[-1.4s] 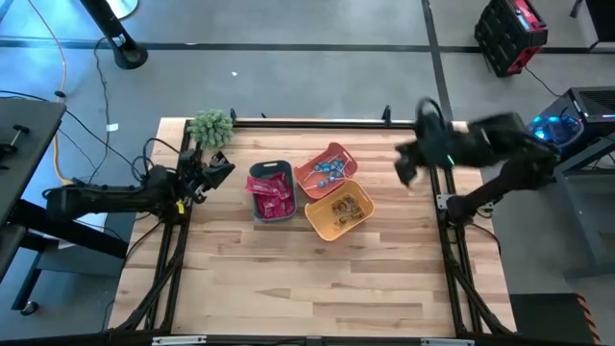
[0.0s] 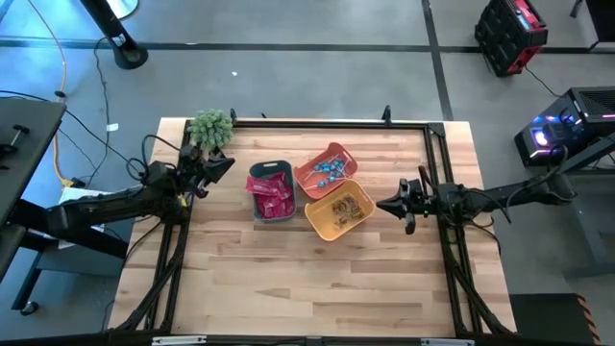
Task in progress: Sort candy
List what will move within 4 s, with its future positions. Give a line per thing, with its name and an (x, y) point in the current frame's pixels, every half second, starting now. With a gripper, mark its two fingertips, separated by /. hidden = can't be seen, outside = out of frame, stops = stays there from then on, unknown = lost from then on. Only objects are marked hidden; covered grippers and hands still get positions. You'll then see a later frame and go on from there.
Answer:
robot's left gripper: (236, 161)/(236, 161) (220, 163)/(220, 163) (240, 179)/(240, 179) (240, 185)/(240, 185) stops
robot's right gripper: (376, 204)/(376, 204) (377, 205)/(377, 205) (378, 205)/(378, 205) (388, 193)/(388, 193) stops

